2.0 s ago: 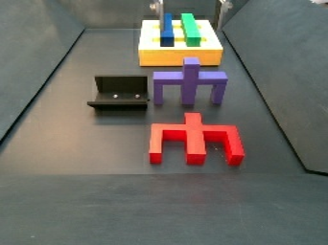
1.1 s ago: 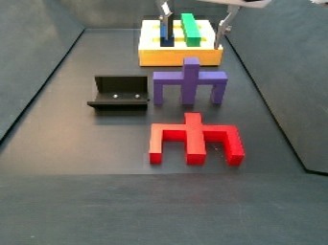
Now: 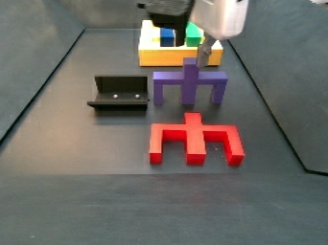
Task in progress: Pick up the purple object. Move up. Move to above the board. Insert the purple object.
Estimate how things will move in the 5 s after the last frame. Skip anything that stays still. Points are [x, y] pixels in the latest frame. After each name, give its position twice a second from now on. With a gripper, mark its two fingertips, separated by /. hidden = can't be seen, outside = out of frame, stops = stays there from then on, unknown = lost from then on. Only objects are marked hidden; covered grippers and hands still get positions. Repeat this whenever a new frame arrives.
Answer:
purple three-legged block: [190, 81] [190, 81] [190, 81] [190, 81] [189, 80] [188, 78] [185, 76] [185, 63] hidden hidden hidden
gripper: [179, 45]/[199, 63] [184, 52]/[192, 73] [188, 59]/[194, 80] [189, 63]/[195, 84] [190, 69]/[193, 78] [189, 67]/[191, 76] [186, 68]/[189, 77] [186, 53]/[190, 61] [193, 3]/[197, 10] outside outside

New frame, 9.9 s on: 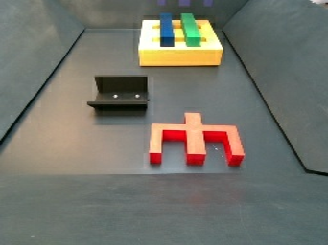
purple three-legged block: [184, 2] [178, 3] [176, 5] stops

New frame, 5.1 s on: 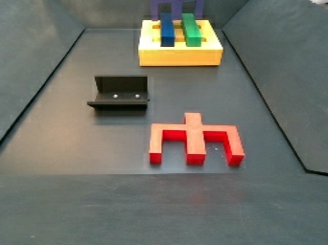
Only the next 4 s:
purple three-legged block: [177, 7] [176, 5] [177, 6] [177, 9] [176, 12] stops
gripper: outside outside outside outside [177, 2]/[178, 5] [180, 3]/[181, 6] stops

